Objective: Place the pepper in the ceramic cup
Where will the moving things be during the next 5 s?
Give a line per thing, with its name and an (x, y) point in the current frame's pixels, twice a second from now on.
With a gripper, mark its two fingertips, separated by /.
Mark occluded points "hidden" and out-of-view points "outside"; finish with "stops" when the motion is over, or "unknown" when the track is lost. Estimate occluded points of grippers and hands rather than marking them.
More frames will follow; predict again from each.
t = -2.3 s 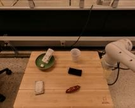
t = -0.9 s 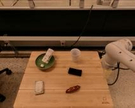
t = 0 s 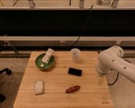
robot's right gripper: (99, 84)/(94, 68) (94, 87)/(89, 72) (90, 91)/(85, 75) (86, 93)/(80, 78) (83, 95)/(77, 80) (82, 95)/(75, 81) (82, 96)/(75, 82) (82, 96)/(75, 82) (82, 97)/(75, 83) (81, 97)/(74, 84) (81, 98)/(74, 84)

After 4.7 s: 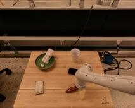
red pepper: (73, 89) (73, 89) (73, 89) (73, 89) (73, 89) (74, 92) (75, 90) (75, 87) (76, 82) (76, 76) (76, 71)
robot's right gripper: (81, 98)/(74, 84) (81, 98)/(74, 85) (81, 99)/(74, 85) (80, 99)/(74, 86) (78, 95)/(75, 89) (77, 92)/(77, 91) (79, 91)/(78, 90) (80, 87)/(79, 86) (80, 83)/(80, 82) (80, 76)/(79, 75) (80, 71)/(80, 70)

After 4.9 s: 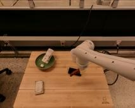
red pepper: (76, 72) (77, 69) (77, 65) (76, 61) (75, 58) (75, 55) (75, 53) (75, 52) stops
robot's right gripper: (80, 73)/(80, 72) (81, 70)/(81, 69) (81, 65)/(80, 64) (80, 62)/(79, 61) (79, 59)/(78, 58) (79, 56)/(79, 56) (79, 54)/(79, 53) (79, 53)/(79, 52) (80, 54)/(78, 51) stops

